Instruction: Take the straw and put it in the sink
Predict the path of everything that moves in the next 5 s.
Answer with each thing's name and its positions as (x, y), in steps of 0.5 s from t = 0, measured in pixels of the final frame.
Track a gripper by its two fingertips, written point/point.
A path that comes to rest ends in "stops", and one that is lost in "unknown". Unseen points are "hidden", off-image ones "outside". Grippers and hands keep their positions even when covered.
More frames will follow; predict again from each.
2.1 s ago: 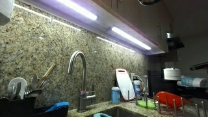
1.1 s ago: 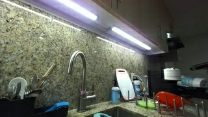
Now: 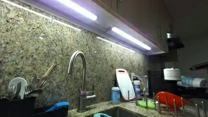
white straw: hidden hidden hidden (52, 63) (75, 74) (75, 70) (72, 62) (96, 86) (109, 101) (106, 102) (103, 103)
black robot gripper: outside outside outside outside (60, 37)/(64, 39) (61, 32)/(66, 33) (58, 16)/(63, 18) (89, 57)/(92, 58) (103, 81)/(107, 81) (101, 80)/(104, 82) (98, 80)/(101, 82)

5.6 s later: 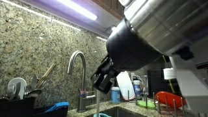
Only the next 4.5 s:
white straw: (98, 104) (86, 101) (72, 105) hidden hidden hidden hidden hidden hidden hidden
black robot gripper: (93, 79)/(96, 81) (83, 78)/(86, 80) (68, 85)/(71, 85) (72, 108)/(74, 108) (76, 116)/(78, 116) outside outside outside outside outside

